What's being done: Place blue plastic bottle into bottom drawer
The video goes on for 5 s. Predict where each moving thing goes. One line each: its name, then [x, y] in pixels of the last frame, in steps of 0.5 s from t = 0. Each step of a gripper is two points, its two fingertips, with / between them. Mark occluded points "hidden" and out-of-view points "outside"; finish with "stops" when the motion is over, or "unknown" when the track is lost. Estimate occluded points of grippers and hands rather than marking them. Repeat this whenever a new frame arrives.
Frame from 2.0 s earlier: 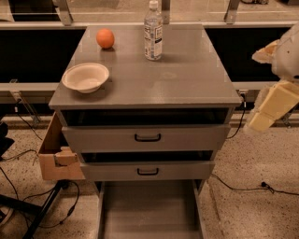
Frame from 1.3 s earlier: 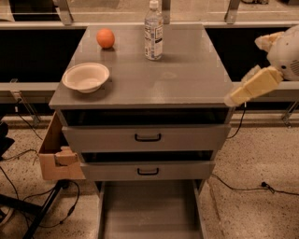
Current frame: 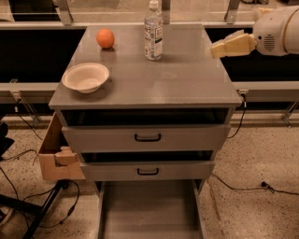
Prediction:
clear plastic bottle: [153, 34] [153, 34] [153, 34] [153, 34] [153, 34] [153, 34] [149, 34] [166, 30] [190, 22] [198, 43] [199, 57]
robot gripper with yellow fingers: [206, 53]/[254, 13] [186, 46]/[231, 14] [166, 39]/[208, 16] [149, 35]/[190, 17] [140, 36]/[180, 18] [133, 35]/[168, 19] [133, 34]/[148, 24] [152, 31]/[166, 23] [176, 25]/[190, 15] [181, 45]/[199, 34] [181, 60]/[200, 47]

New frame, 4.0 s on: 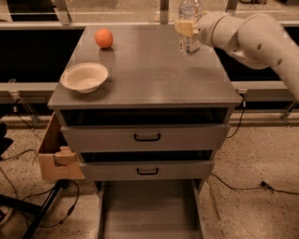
clear plastic bottle: [190, 22] [198, 43] [199, 57] [196, 68] [193, 78] [193, 79] [193, 79] [193, 79] [193, 80] [193, 77] [200, 56]
robot gripper with yellow fingers: [176, 25]/[190, 15] [181, 45]/[199, 34] [181, 60]/[200, 47] [179, 71]/[198, 58] [178, 82]/[195, 69] [177, 82]/[195, 69] [176, 82]/[196, 69] [175, 83]/[196, 69] [174, 84]/[195, 70] [174, 82]/[195, 68] [180, 61]/[203, 46]

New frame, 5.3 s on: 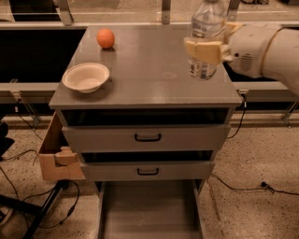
clear plastic bottle: [206, 37] [236, 58] [261, 90] [260, 118] [256, 145] [251, 156] [235, 160] [204, 177] [175, 197] [172, 197] [153, 200]
robot gripper with yellow fingers: [185, 44]/[211, 27] [214, 68]/[241, 46] [239, 100]/[267, 78] [241, 125]/[267, 107] [241, 149]/[264, 135] [236, 159]/[259, 146] [221, 163]/[242, 149] [191, 181]/[210, 166] [164, 202]/[180, 187] [161, 202]/[177, 187] [143, 205]/[158, 190]

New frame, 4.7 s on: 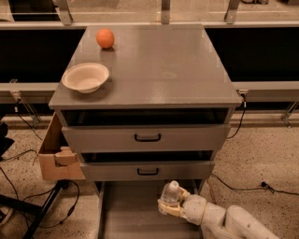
clear plastic bottle: [169, 198] [145, 201] [127, 205] [119, 209] [114, 213] [111, 216] stops
robot gripper with yellow fingers: [158, 202]/[174, 188] [136, 207]/[150, 192] [118, 211]/[131, 195] [111, 216]/[121, 199] [106, 220]/[115, 203] [103, 223]/[112, 205] [102, 226]/[110, 206] [102, 234]/[111, 202] [105, 237]/[115, 197] [112, 237]/[122, 198] [131, 237]/[139, 199]

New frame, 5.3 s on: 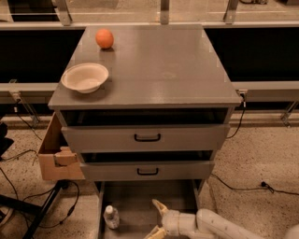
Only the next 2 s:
robot gripper with yellow fingers: [143, 237]/[153, 200] [144, 237]/[155, 197] [145, 237]/[157, 196] [156, 237]/[165, 200] [167, 237]/[174, 205]

